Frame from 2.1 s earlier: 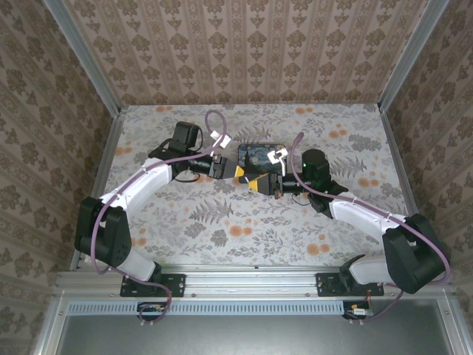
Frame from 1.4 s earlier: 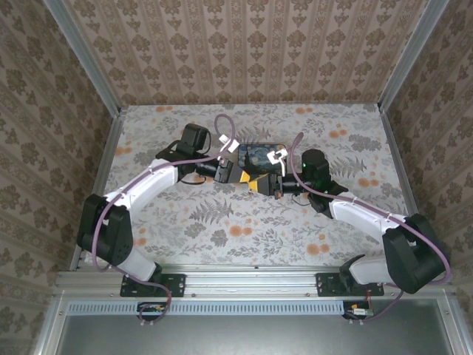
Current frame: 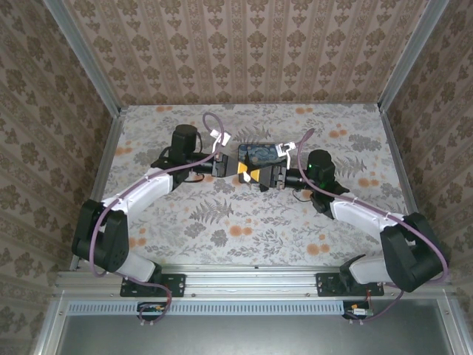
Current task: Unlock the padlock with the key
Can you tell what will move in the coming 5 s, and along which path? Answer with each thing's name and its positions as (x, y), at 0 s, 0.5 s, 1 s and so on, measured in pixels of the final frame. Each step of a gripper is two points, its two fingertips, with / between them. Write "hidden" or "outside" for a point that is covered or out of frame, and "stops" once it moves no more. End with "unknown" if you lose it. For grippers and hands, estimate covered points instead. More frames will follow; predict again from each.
small silver key: (248, 178) (246, 177) (245, 176) (243, 175) (243, 175) (243, 174) (242, 173) (242, 172) (254, 172) (282, 171) (300, 173)
robot's left gripper: (246, 169)/(246, 169) (245, 165)/(245, 165) (245, 166)/(245, 166) (245, 164)/(245, 164) (244, 165)/(244, 165) (244, 164)/(244, 164) (243, 163)/(243, 163) (244, 162)/(244, 162) (239, 169)/(243, 167) (241, 188)/(255, 188) (256, 184)/(273, 184)
robot's right gripper: (251, 174)/(254, 173) (247, 175)/(249, 176) (247, 175)/(248, 176) (245, 177)/(246, 177) (245, 175)/(246, 175) (246, 173)/(247, 174) (244, 173)/(245, 173) (244, 173)/(244, 173) (253, 173)/(253, 173) (283, 174)/(283, 174) (302, 176)/(302, 176)

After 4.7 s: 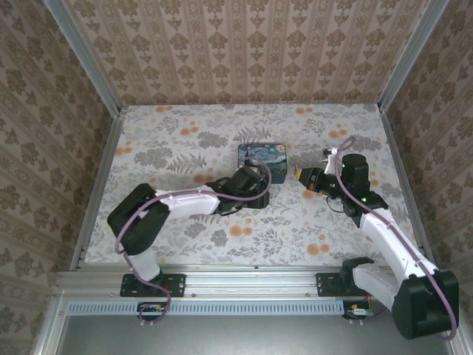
small silver key: (296, 171) (302, 174) (303, 175) (305, 177) (293, 187) (281, 197) (273, 196) (270, 193) (269, 191) (267, 188) (266, 186)
robot's left gripper: (249, 196)/(264, 197) (256, 184)/(272, 183) (258, 185)/(270, 183) (260, 185)/(266, 184) (263, 184)/(268, 183) (266, 178)/(271, 174) (267, 180)/(271, 177) (262, 178)/(266, 174) stops
robot's right gripper: (296, 174)/(297, 174) (303, 176)/(304, 176) (307, 176)/(307, 176) (306, 181)/(306, 181) (301, 193)/(301, 193) (281, 204)/(281, 204) (275, 195)/(275, 195) (271, 194)/(272, 194) (271, 192)/(271, 192) (270, 190)/(270, 190) (269, 188)/(269, 188)

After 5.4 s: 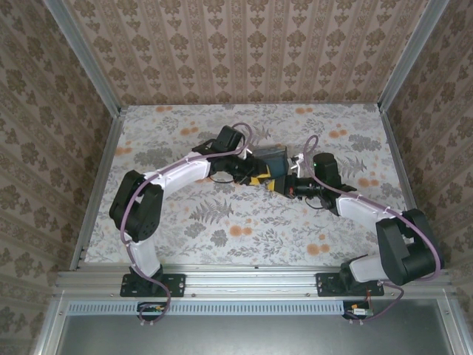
blue painted tin box: (264, 164) (263, 166) (259, 168) (249, 172) (248, 175) (248, 174) (249, 174) (249, 174) (250, 173) stops
small padlock: (263, 180) (262, 181) (259, 182) (251, 183) (251, 182) (251, 182) stops
small silver key: (266, 185) (267, 184) (265, 184) (256, 187) (256, 187) (256, 186) (255, 185) (254, 184) (256, 183) stops
robot's left gripper: (264, 180)/(269, 176) (264, 182)/(269, 178) (260, 183)/(265, 178) (252, 184)/(256, 179) (252, 184)/(256, 180) (252, 184)/(256, 179) (252, 183)/(256, 178) (252, 183)/(256, 178) (253, 180)/(257, 174) stops
robot's right gripper: (269, 186)/(269, 186) (267, 185)/(268, 185) (273, 176)/(277, 178) (270, 189)/(279, 182) (259, 187)/(265, 179) (259, 189)/(264, 181) (256, 188)/(259, 180) (254, 189)/(256, 183) (256, 182)/(257, 181) (263, 189)/(271, 184) (258, 182)/(272, 176)

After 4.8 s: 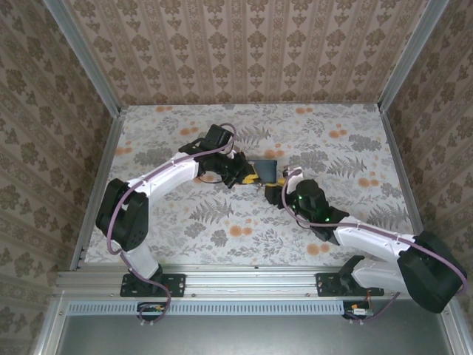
blue painted tin box: (253, 172) (253, 172) (250, 175) (249, 181) (250, 183) stops
small padlock: (254, 180) (253, 179) (252, 177) (252, 181) (248, 185) stops
small silver key: (259, 184) (257, 183) (255, 180) (256, 185) (250, 190) (246, 193) (246, 191) (248, 189) stops
robot's left gripper: (255, 178)/(255, 178) (255, 177)/(256, 176) (255, 176)/(255, 176) (254, 180)/(255, 180) (253, 181)/(253, 180) (236, 180)/(243, 176) (234, 186)/(244, 180) (242, 185)/(248, 181) (242, 187)/(250, 182) (244, 184)/(251, 179) (245, 182)/(251, 177)
robot's right gripper: (266, 185)/(278, 181) (251, 189)/(262, 178) (253, 185)/(260, 175) (254, 190)/(263, 175) (263, 182)/(272, 173) (266, 176)/(277, 168) (261, 170)/(272, 163) (264, 168)/(276, 162) (261, 174)/(268, 171) (260, 173)/(264, 171) (259, 171)/(263, 170)

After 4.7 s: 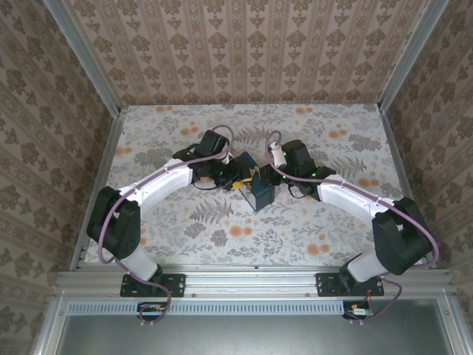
robot's left gripper: (244, 184)/(251, 179) (245, 183)/(251, 178) (246, 182)/(253, 177) (246, 182)/(253, 176) (241, 178)/(248, 172) (210, 153)/(220, 149) (214, 155)/(224, 153) (217, 158)/(227, 156) (217, 158)/(226, 157) (219, 160)/(228, 159) (236, 147)/(245, 147)
robot's right gripper: (260, 172)/(263, 171) (259, 171)/(263, 170) (257, 173)/(260, 172) (256, 173)/(260, 172) (254, 175)/(261, 173) (244, 175)/(255, 169) (238, 187)/(250, 178) (241, 186)/(252, 178) (243, 183)/(251, 179) (253, 177)/(260, 176) (256, 171)/(261, 171)

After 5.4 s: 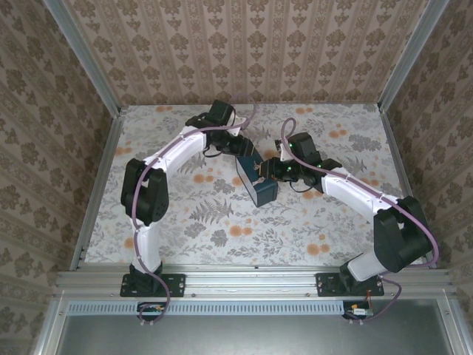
small padlock: (259, 179) (258, 181) (260, 182) (257, 179) (250, 175) (250, 175) (250, 175) (252, 175) (254, 175) hidden hidden
small silver key: (255, 183) (254, 184) (257, 186) (253, 183) (243, 180) (243, 182) (245, 183) (249, 184) (255, 185) stops
robot's left gripper: (242, 151)/(251, 152) (242, 153)/(250, 154) (242, 153)/(250, 154) (241, 154)/(249, 155) (241, 154)/(250, 155) (231, 161)/(242, 160) (247, 180)/(256, 179) (250, 179)/(255, 178) (254, 179)/(259, 179) (259, 177)/(265, 177) (249, 176)/(260, 177)
robot's right gripper: (260, 171)/(264, 172) (259, 176)/(265, 176) (263, 175)/(264, 175) (266, 173)/(267, 173) (264, 176)/(266, 175) (268, 167)/(273, 167) (272, 164)/(277, 164) (269, 164)/(275, 165) (270, 168)/(275, 168) stops

